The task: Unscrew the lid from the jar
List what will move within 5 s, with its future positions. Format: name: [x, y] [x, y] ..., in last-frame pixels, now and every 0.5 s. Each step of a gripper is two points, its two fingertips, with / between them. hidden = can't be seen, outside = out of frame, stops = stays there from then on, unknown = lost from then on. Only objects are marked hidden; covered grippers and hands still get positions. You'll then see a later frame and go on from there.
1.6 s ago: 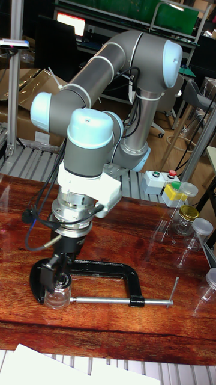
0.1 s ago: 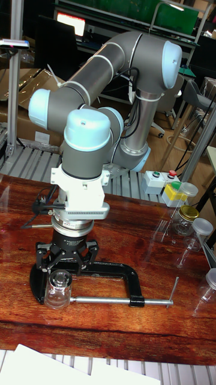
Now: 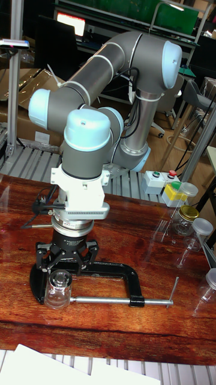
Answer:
black two-finger gripper: [46, 281]/[78, 275] [45, 281]/[76, 277] [44, 281]/[74, 280] [44, 281]/[74, 280] [44, 280]/[74, 281] [44, 280]/[74, 282] [44, 281]/[75, 282] [45, 282]/[75, 282] [45, 283]/[75, 283] [46, 283]/[73, 284] [47, 284]/[73, 285]

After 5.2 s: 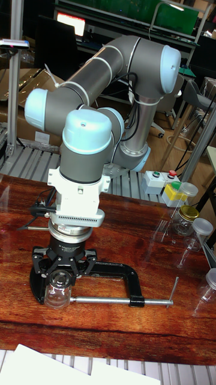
black C-clamp: [94, 281] [96, 281] [96, 281] [94, 279] [92, 277] stops
black two-finger gripper: [47, 284]/[73, 285] [50, 286]/[75, 283] [52, 288]/[76, 281] [53, 289]/[72, 278] [55, 289]/[69, 274] [56, 290]/[69, 273] [52, 290]/[69, 271] [50, 290]/[70, 271] [49, 287]/[73, 275] [49, 284]/[75, 278] [49, 283]/[77, 281]

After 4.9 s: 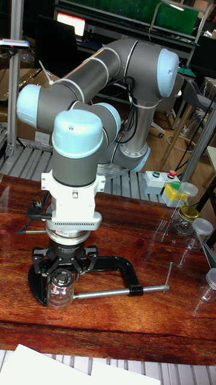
silver metal lid: [62, 278] [62, 278] [62, 279] [60, 280] [60, 280] [61, 279] [61, 277] [62, 275] [57, 272] [50, 269] [43, 265]
black two-finger gripper: [49, 282]/[77, 281] [48, 283]/[76, 283] [48, 283]/[75, 284] [48, 284]/[74, 285] [48, 285]/[73, 283] [50, 287]/[72, 278] [52, 287]/[70, 274] [54, 287]/[68, 270] [49, 284]/[64, 268] [41, 278]/[57, 265] [32, 273]/[51, 262]

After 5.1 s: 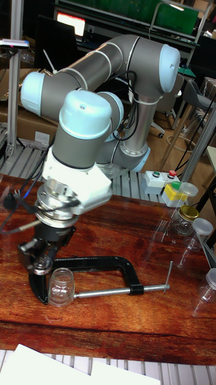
silver metal lid: [43, 265] [42, 261] [43, 260] [45, 259] [47, 258] [48, 260] [49, 263] [51, 267] [51, 266] stops
black two-finger gripper: [32, 273]/[51, 262] [31, 267]/[53, 260] [32, 265]/[55, 260] [33, 264]/[57, 259] [34, 263]/[59, 259] [36, 265]/[60, 261] [37, 268]/[62, 265] [38, 271]/[63, 269] [38, 270]/[64, 268] stops

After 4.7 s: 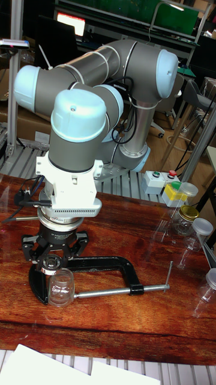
silver metal lid: [52, 265] [53, 266] [53, 267] [50, 261] [46, 250] [42, 243] [39, 242] [38, 245] [37, 249] stops
black two-finger gripper: [39, 269]/[65, 267] [39, 271]/[66, 269] [40, 272]/[67, 271] [38, 266]/[63, 264] [33, 255]/[58, 252] [30, 247]/[54, 246] [27, 246]/[51, 244] [26, 248]/[50, 246] [24, 251]/[49, 247] [22, 251]/[47, 247] [19, 248]/[46, 246]

